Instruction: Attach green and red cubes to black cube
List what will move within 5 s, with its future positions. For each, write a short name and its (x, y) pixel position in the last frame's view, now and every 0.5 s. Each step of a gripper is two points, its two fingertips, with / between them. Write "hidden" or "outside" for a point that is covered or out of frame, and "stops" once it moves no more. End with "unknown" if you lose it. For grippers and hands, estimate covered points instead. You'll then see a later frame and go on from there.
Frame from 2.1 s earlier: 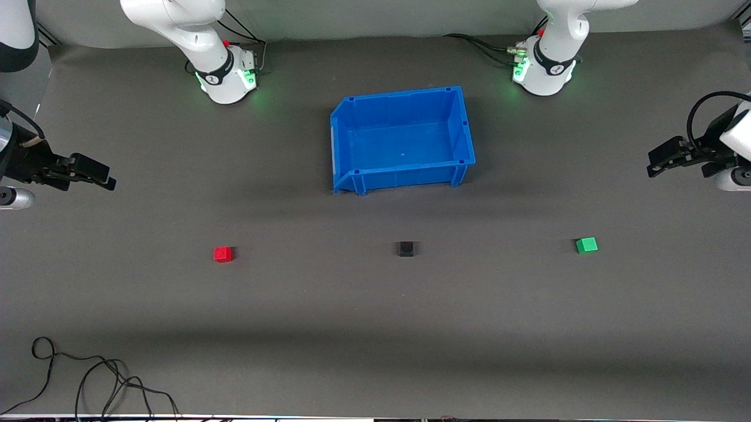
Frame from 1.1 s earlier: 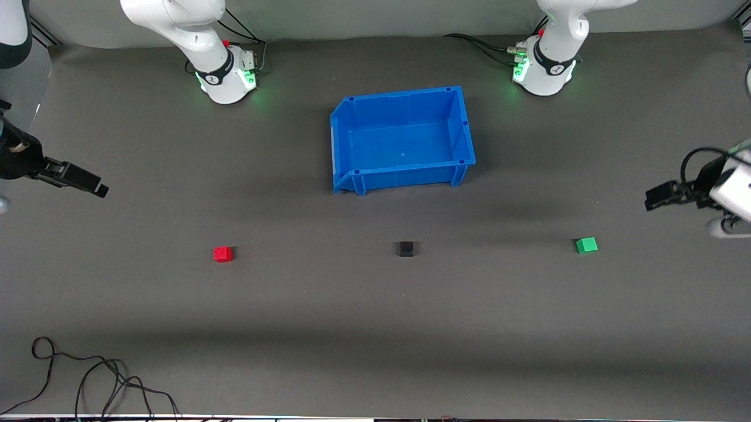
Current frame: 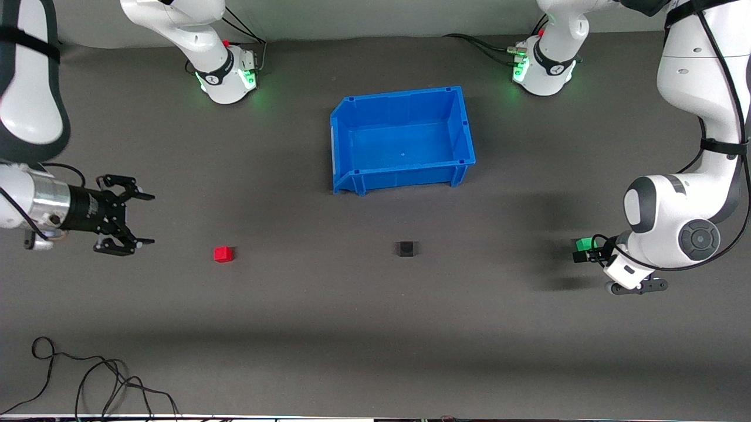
red cube: (223, 254) (223, 254) (223, 254) (223, 256) (225, 259) (236, 264) (247, 269) (295, 260) (346, 250) (377, 244) (383, 243)
green cube: (587, 245) (587, 245) (587, 245) (585, 245) (582, 246) (574, 251) (567, 255) (522, 257) (474, 258) (443, 258) (434, 255)
robot's left gripper: (577, 258)/(609, 254) (577, 255)/(608, 249) (573, 251)/(602, 245) (572, 250)/(595, 245) (576, 249)/(589, 247) (588, 250)/(602, 246) (561, 264)/(569, 252) (514, 277)/(515, 262) (459, 267)/(460, 253) (439, 266)/(438, 253) (426, 262)/(425, 249)
robot's right gripper: (152, 200)/(151, 240) (191, 223)/(188, 258) (212, 239)/(210, 271) (221, 244)/(218, 274) (224, 253)/(223, 266) (223, 256)/(222, 268) (248, 264)/(247, 277) (299, 254)/(297, 268) (359, 242)/(357, 255) (382, 237)/(381, 250) (384, 239)/(383, 251)

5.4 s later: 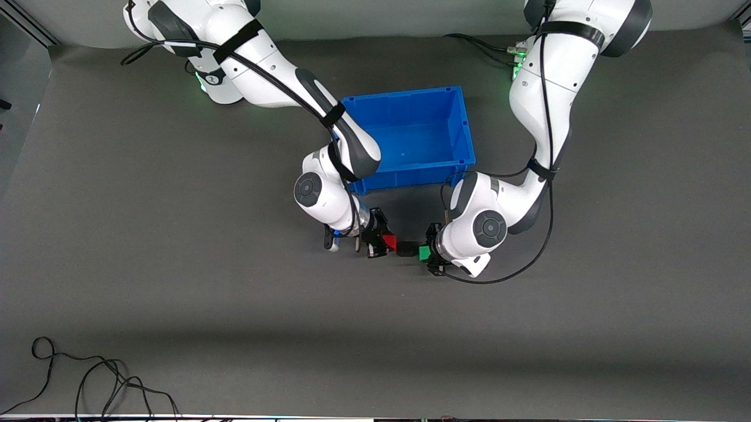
robot's left gripper: (425, 261)/(424, 248) (421, 258)/(420, 245) (420, 257)/(420, 245) (420, 257)/(419, 244) (421, 262)/(420, 241) (436, 275)/(432, 242) (531, 274)/(530, 234) (588, 250)/(604, 214) (629, 227)/(660, 199) (627, 209)/(665, 187) (640, 206)/(678, 187)
robot's right gripper: (390, 238)/(390, 250) (392, 241)/(392, 253) (393, 243)/(393, 255) (395, 243)/(394, 257) (393, 240)/(391, 269) (359, 241)/(361, 274) (289, 221)/(299, 257) (196, 196)/(221, 226) (94, 175)/(132, 190) (48, 183)/(91, 186) (53, 186)/(98, 186)

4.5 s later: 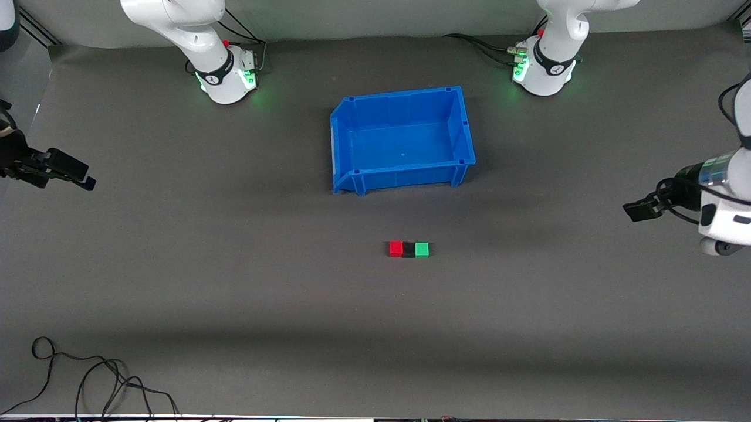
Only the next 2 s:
robot's left gripper: (627, 209)/(665, 187) (639, 206)/(677, 187) (651, 184)/(701, 184) (659, 176)/(712, 178) (661, 176)/(715, 178)

